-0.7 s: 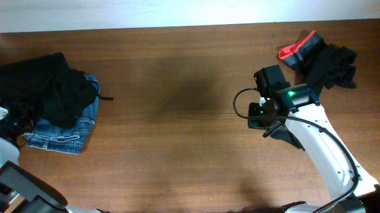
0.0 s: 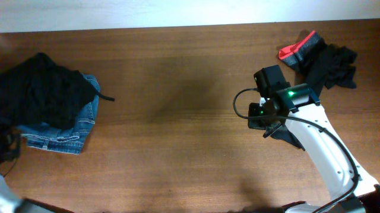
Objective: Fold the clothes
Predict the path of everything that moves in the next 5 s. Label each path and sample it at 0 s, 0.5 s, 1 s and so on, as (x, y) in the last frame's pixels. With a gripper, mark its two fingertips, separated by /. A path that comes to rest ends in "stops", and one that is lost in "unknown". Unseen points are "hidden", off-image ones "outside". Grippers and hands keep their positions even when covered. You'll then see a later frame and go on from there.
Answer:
robot's left gripper: (6, 137)/(2, 111) outside (94, 79)/(118, 77) (115, 85)/(155, 88) (99, 90)/(140, 90) stops
robot's right gripper: (259, 123)/(259, 123) (258, 121)/(259, 121) (255, 108)/(255, 108) (273, 77)/(279, 76) (277, 90)/(320, 80) (266, 108)/(304, 94) (288, 107)/(334, 96) (292, 131)/(334, 127) (270, 142)/(303, 138) (263, 146)/(294, 141) (263, 147)/(293, 142)

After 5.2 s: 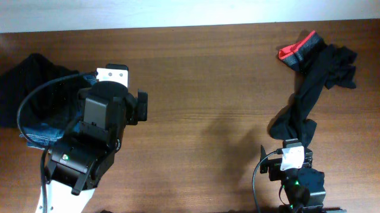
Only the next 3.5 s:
robot's left gripper: (98, 90)/(139, 90) (62, 92)/(105, 82) (76, 123)/(114, 118) (81, 139)/(118, 135) (85, 142)/(121, 138) stops

